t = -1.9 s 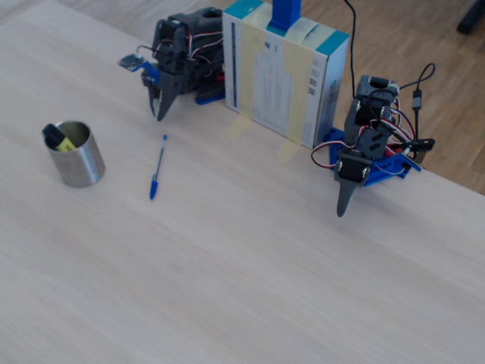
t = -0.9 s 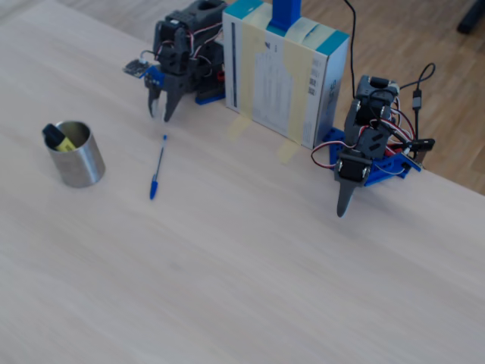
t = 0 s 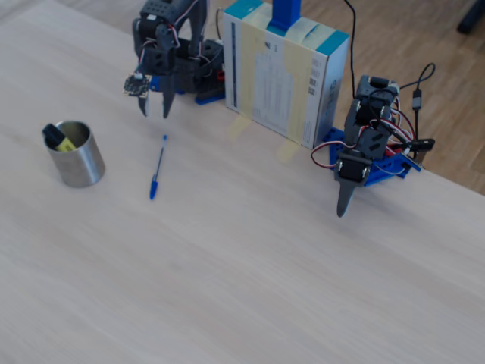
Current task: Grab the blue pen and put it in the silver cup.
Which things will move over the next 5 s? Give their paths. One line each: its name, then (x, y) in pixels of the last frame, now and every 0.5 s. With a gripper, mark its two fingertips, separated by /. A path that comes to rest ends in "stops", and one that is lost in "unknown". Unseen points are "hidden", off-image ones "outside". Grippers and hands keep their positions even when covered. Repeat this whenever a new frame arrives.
blue ballpoint pen: (158, 168) (158, 168) (158, 168) (158, 168) (158, 168) (159, 168) (159, 168) (160, 167) (163, 164) (166, 161) (163, 155)
gripper: (160, 126)/(154, 120) (158, 153)/(151, 147) (164, 170)/(156, 165) (167, 174)/(159, 168) (167, 176)/(158, 170) (167, 176)/(159, 171) (165, 175)/(162, 173) (165, 175)/(163, 174) (165, 175)/(164, 174) (168, 168)/(167, 168) (165, 165)/(164, 164)

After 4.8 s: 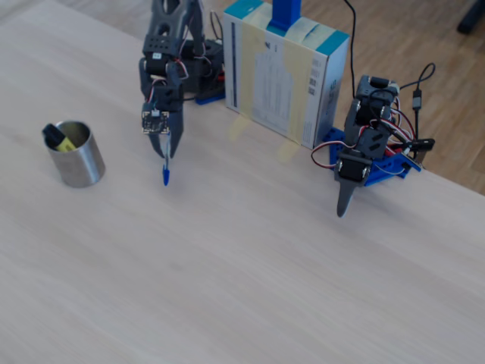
blue ballpoint pen: (167, 158) (157, 150) (140, 125) (121, 104) (100, 96) (82, 86) (75, 70) (64, 58) (55, 59) (51, 72) (47, 83)
gripper: (168, 165)/(167, 165) (157, 157)/(156, 157) (140, 125)/(139, 126) (125, 102)/(123, 103) (95, 94)/(94, 95) (77, 88)/(76, 89) (69, 63)/(68, 65) (60, 55)/(59, 56) (49, 55)/(48, 56) (47, 73)/(46, 73) (44, 84)/(43, 85)

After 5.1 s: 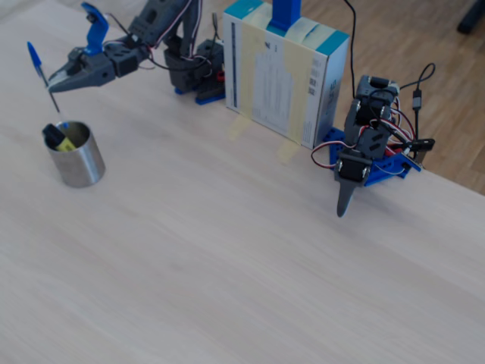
blue ballpoint pen: (47, 85) (50, 94) (53, 103) (59, 111) (66, 114) (66, 115) (67, 115) (66, 119) (64, 126) (62, 131) (62, 131)
gripper: (42, 85)/(42, 86) (44, 91)/(44, 92) (47, 105)/(46, 105) (53, 114)/(53, 114) (61, 120)/(61, 120) (62, 121)/(62, 121) (62, 121)/(62, 121) (62, 121)/(62, 121) (63, 124)/(63, 124) (66, 125)/(65, 125) (69, 122)/(65, 125)

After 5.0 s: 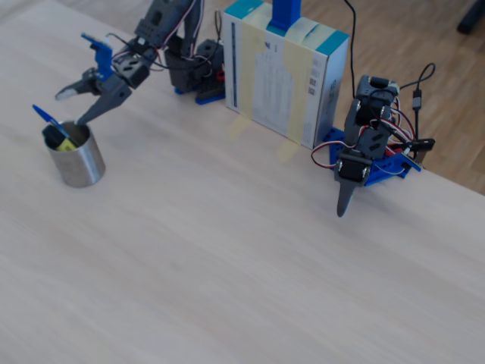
gripper: (69, 122)/(65, 125) (70, 111)/(63, 118) (79, 105)/(70, 113) (89, 101)/(81, 110) (99, 100)/(91, 107) (101, 100)/(95, 109) (103, 102)/(99, 111) (110, 108)/(108, 114) (122, 118)/(123, 119) (134, 124)/(136, 120) (145, 126)/(147, 120)

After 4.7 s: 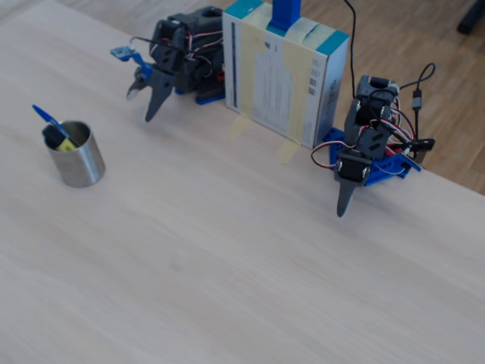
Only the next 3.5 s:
gripper: (139, 125)/(141, 120) (148, 126)/(151, 119) (150, 125)/(151, 122) stops

